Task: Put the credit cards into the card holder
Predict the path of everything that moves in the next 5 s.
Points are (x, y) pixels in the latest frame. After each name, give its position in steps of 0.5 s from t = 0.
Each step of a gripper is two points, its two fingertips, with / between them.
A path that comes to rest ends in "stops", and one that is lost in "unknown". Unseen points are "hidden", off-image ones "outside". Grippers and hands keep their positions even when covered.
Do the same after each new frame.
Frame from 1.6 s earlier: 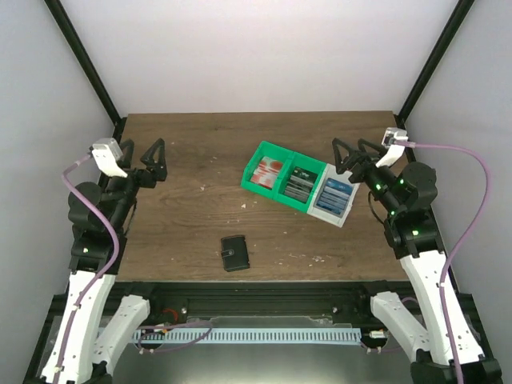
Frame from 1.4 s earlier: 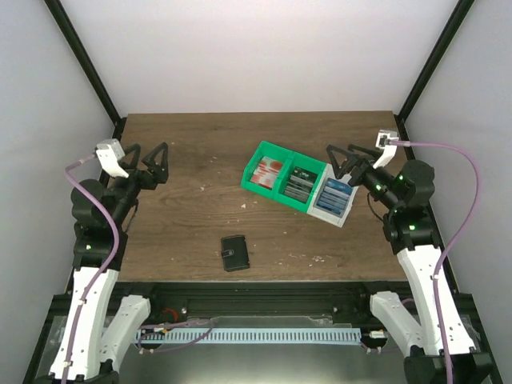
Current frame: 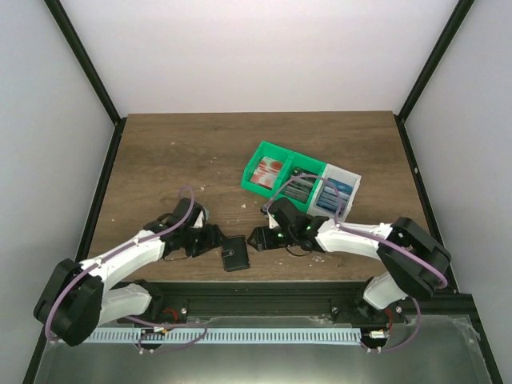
black card holder with blue lining: (235, 253) (235, 253) (235, 253) (236, 252) (238, 243) (241, 232) (246, 230) (248, 229) (244, 230) stops
robot's left gripper: (212, 247)/(226, 241) (220, 250)/(229, 245) (223, 249)/(225, 248) (225, 248)/(227, 247) (225, 239)/(237, 234) (229, 238)/(239, 234) (220, 227)/(226, 225) (223, 227)/(235, 222) (227, 233)/(234, 230) (227, 233)/(230, 232) (228, 232)/(228, 232)
robot's right gripper: (248, 242)/(262, 240) (244, 248)/(255, 248) (238, 250)/(247, 251) (236, 251)/(241, 252) (241, 234)/(243, 234) (243, 229)/(244, 229) (246, 226)/(248, 226) (249, 227)/(251, 227) (245, 227)/(247, 227) stops

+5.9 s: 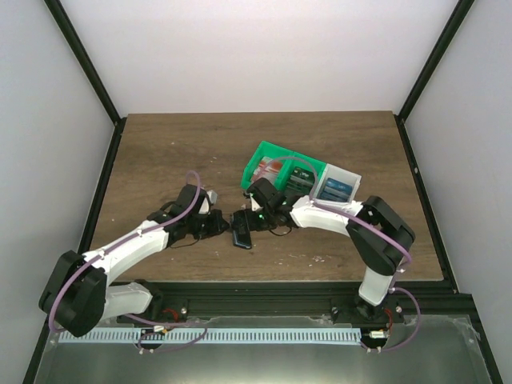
robot's left gripper: (228, 226)/(228, 226) (226, 226)/(226, 226) (224, 226)/(224, 226) (224, 229)/(224, 229) (210, 231)/(220, 229) (221, 217)/(234, 214) (230, 215)/(242, 213) stops
robot's right gripper: (232, 227)/(253, 225) (241, 227)/(258, 226) (255, 225)/(275, 224) (248, 224)/(266, 223) (244, 225)/(257, 224) (274, 184)/(292, 182) (278, 182)/(292, 171) (295, 180)/(305, 171) (299, 179)/(308, 172) stops

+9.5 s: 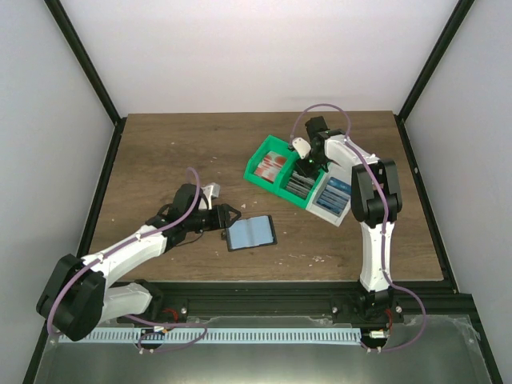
black credit card: hidden hidden hidden hidden (310, 163) (311, 164) (312, 162) (312, 149) (306, 161) (299, 177) (293, 176)
black credit card: hidden hidden hidden hidden hidden hidden hidden (312, 147) (306, 161) (299, 177) (293, 176)
robot's left gripper: (228, 216)/(240, 214) (228, 217)/(240, 215) (228, 217)/(240, 215) (228, 218)/(240, 216) (228, 219)/(240, 216) (228, 220)/(239, 217) (229, 220)/(241, 217) (250, 204)/(262, 201) (291, 188)/(302, 182) (297, 177)/(300, 174) (293, 172)/(293, 172)
robot's right gripper: (300, 174)/(303, 171) (301, 173)/(307, 170) (303, 172)/(309, 169) (305, 170)/(309, 168) (308, 163)/(311, 161) (315, 164)/(319, 162) (316, 161)/(316, 161) (315, 143)/(315, 143) (311, 161)/(311, 161) (303, 178)/(304, 178) (304, 171)/(304, 173)

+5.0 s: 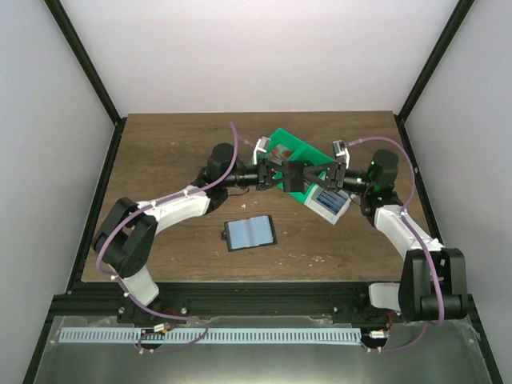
black credit card: (294, 177) (285, 167) (280, 169) (277, 168) (275, 168) (273, 168) (271, 168) (266, 171) (260, 176) (250, 191) (239, 213)
black credit card: (294, 177) (285, 167) (280, 169) (277, 168) (275, 168) (273, 168) (272, 168) (277, 160) (287, 147) (281, 164) (266, 200)
robot's left gripper: (293, 172)/(293, 172) (284, 161)/(284, 161) (282, 164)/(282, 164) (278, 167)/(278, 167) (276, 164)/(276, 164) (275, 166)/(275, 166) (270, 165)/(270, 165) (270, 167)/(270, 167) (261, 172)/(261, 172) (250, 179)/(250, 179) (245, 217)/(245, 217)
robot's right gripper: (304, 171)/(304, 173) (294, 179)/(293, 178) (293, 177)/(291, 176) (290, 170)/(289, 170) (284, 164)/(284, 164) (279, 165)/(279, 165) (278, 162)/(278, 162) (278, 164)/(278, 164) (296, 142)/(296, 142) (296, 146)/(296, 146) (270, 206)/(270, 206)

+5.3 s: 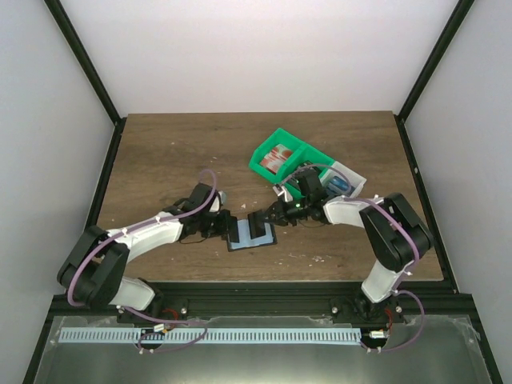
black credit card: (232, 229) (227, 232) (226, 233) (226, 233) (224, 233) (222, 234) (221, 234) (221, 232) (222, 225) (227, 219) (237, 218)
black credit card: (256, 224) (254, 225) (252, 229) (248, 232) (244, 234) (242, 234) (242, 234) (239, 234) (237, 234) stops
robot's left gripper: (234, 227)/(234, 227) (226, 230)/(226, 230) (225, 231)/(225, 231) (224, 231)/(224, 231) (222, 231)/(222, 231) (222, 231)/(222, 231) (221, 231)/(221, 231) (222, 233)/(222, 233) (221, 233)/(221, 233) (229, 216)/(229, 216) (245, 217)/(245, 217)
robot's right gripper: (259, 219)/(259, 219) (256, 221)/(256, 221) (254, 223)/(254, 223) (249, 228)/(249, 228) (246, 230)/(246, 230) (243, 227)/(251, 231) (248, 231)/(252, 232) (245, 235)/(245, 235) (239, 234)/(242, 235) (243, 219)/(254, 219) (244, 225)/(246, 225)

